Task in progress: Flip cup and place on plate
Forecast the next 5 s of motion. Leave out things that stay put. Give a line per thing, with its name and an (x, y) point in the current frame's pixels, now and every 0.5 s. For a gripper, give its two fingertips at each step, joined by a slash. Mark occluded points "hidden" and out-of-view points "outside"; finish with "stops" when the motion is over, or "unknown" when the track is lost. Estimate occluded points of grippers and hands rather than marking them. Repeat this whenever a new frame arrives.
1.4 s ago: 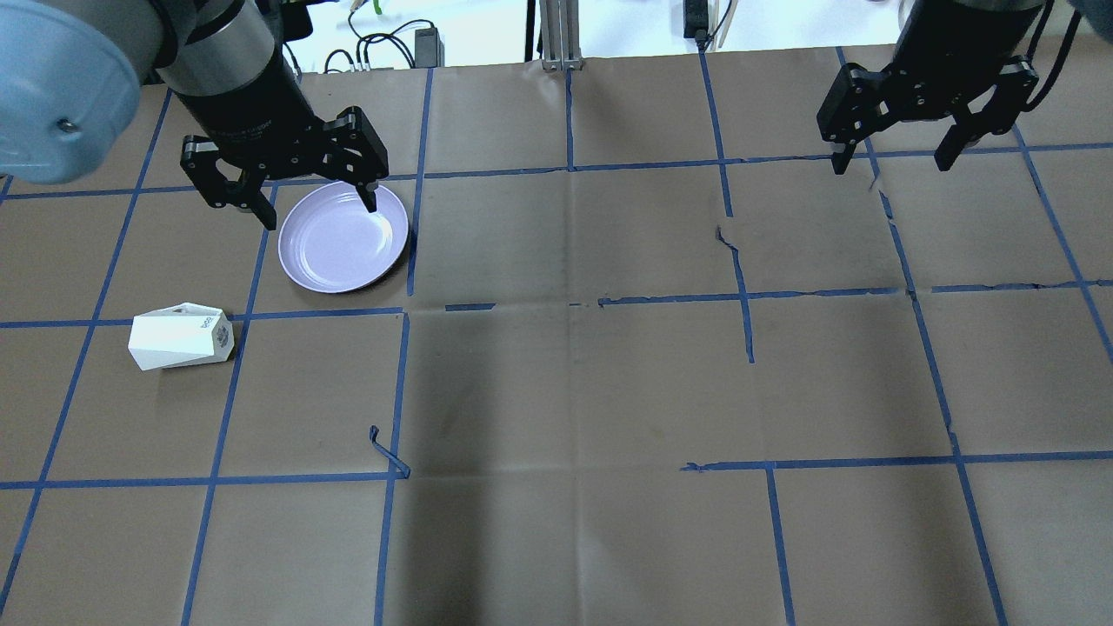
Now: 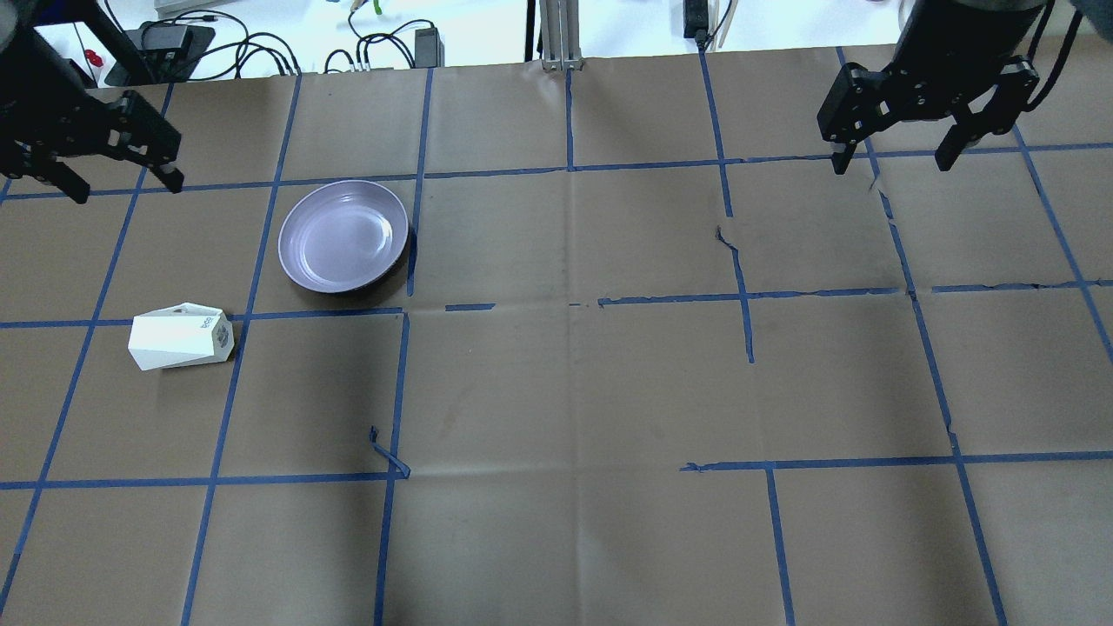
white faceted cup: (181, 337) (181, 337) (181, 337) (181, 337) (181, 337) (181, 337) (181, 337) (172, 331) (128, 304) (89, 262) (160, 205)
robot's left gripper: (92, 195)/(178, 185) outside/(15, 229) outside/(3, 257) (55, 287)/(72, 267) (127, 314)/(117, 292) (170, 336)/(146, 315) (182, 333)/(162, 316) (175, 324)/(172, 322) (124, 293)/(123, 292) (78, 250)/(77, 248) (168, 184)/(169, 182)

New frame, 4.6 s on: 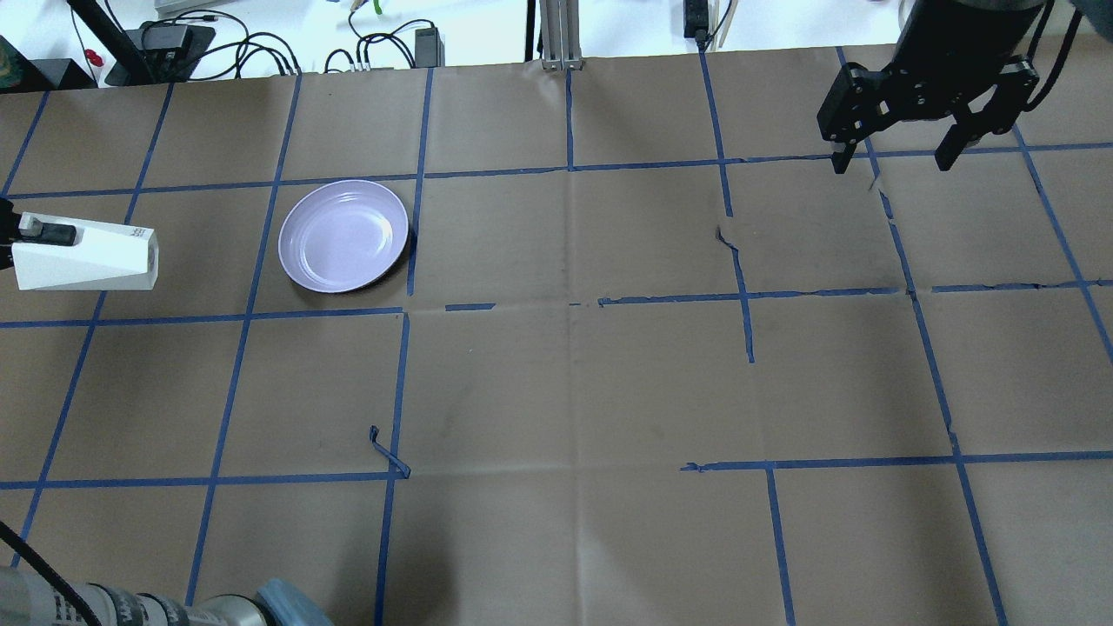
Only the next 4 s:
white faceted cup: (83, 256) (174, 196) (240, 201) (293, 208) (312, 220) (327, 228) stops
robot's left gripper: (82, 240)/(81, 238) (186, 177)/(188, 176) (262, 167)/(265, 167) (338, 204)/(341, 204) (359, 223)/(361, 223) (341, 217)/(367, 219) (284, 185)/(354, 188) (275, 191)/(362, 190) (276, 204)/(368, 200)

